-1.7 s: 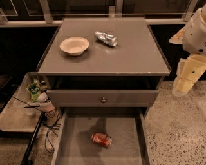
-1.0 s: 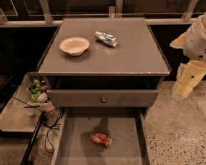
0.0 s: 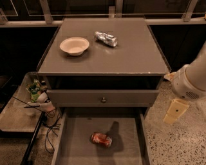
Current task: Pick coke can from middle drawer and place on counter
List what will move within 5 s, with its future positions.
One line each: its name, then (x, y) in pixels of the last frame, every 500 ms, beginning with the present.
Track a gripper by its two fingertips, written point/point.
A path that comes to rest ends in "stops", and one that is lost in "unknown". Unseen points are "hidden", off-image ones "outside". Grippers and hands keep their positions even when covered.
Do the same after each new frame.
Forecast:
robot gripper: (164, 77)/(167, 123) (161, 88)/(160, 130) (157, 97)/(154, 137) (152, 105)/(149, 144) (148, 113)/(144, 151) (143, 122)/(139, 159) (140, 126)/(135, 162) (137, 129)/(132, 163) (132, 127)/(126, 160) (127, 121)/(119, 156) (124, 119)/(116, 153)

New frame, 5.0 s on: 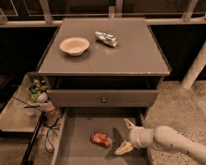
red coke can: (102, 140) (102, 140) (102, 140) (102, 140) (102, 140) (102, 140) (102, 140) (101, 139) (102, 139) (104, 137) (108, 134)
robot gripper: (124, 119)/(116, 153) (118, 119)/(109, 153) (112, 122)/(104, 155) (108, 124)/(100, 157) (106, 124)/(98, 157) (106, 126)/(98, 155) (106, 128)/(98, 153) (105, 130)/(98, 150) (104, 132)/(99, 147) (106, 131)/(101, 144) (111, 127)/(106, 141)

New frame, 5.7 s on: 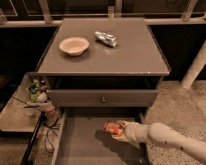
red coke can: (115, 129) (122, 122) (130, 115) (135, 110) (135, 109) (139, 101) (145, 90) (151, 80) (148, 73) (138, 59) (130, 48)
robot gripper: (117, 121)/(112, 136) (124, 115)/(120, 130) (131, 108)/(127, 123) (136, 103)/(132, 118) (136, 102)/(132, 117) (139, 93)/(136, 111) (145, 81)/(143, 100) (150, 71)/(147, 91) (147, 63)/(145, 84) (138, 49)/(137, 69) (130, 38)/(130, 58)

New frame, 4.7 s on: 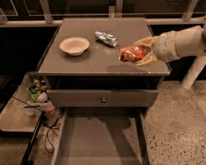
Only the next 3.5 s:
red coke can: (135, 54) (129, 48) (127, 47) (126, 50) (126, 52) stops
robot gripper: (135, 44)/(135, 64) (129, 38)/(130, 57) (127, 38)/(127, 55) (127, 42)/(127, 59) (127, 44)/(126, 60) (127, 44)/(126, 60) (127, 45)/(127, 61) (130, 37)/(129, 68)

